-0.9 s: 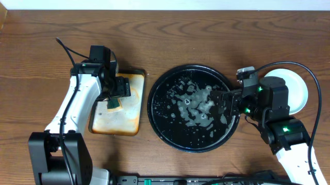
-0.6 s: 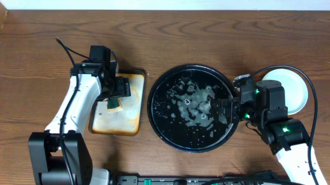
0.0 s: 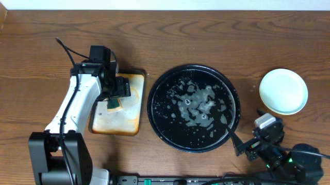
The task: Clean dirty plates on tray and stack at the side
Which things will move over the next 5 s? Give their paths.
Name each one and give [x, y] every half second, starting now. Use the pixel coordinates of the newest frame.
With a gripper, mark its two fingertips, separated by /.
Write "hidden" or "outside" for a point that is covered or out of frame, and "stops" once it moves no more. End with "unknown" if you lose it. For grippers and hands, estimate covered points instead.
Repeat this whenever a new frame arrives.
robot's left gripper: [109, 94]/[128, 91] [109, 94]/[128, 91] [109, 94]/[128, 91] [109, 94]/[128, 91] [111, 97]/[130, 95] [101, 82]/[124, 83] [79, 98]/[104, 94] [82, 105]/[105, 100] [85, 108]/[106, 103] stops
robot's right gripper: [228, 126]/[256, 111] [224, 118]/[251, 106] [223, 114]/[250, 102] stops

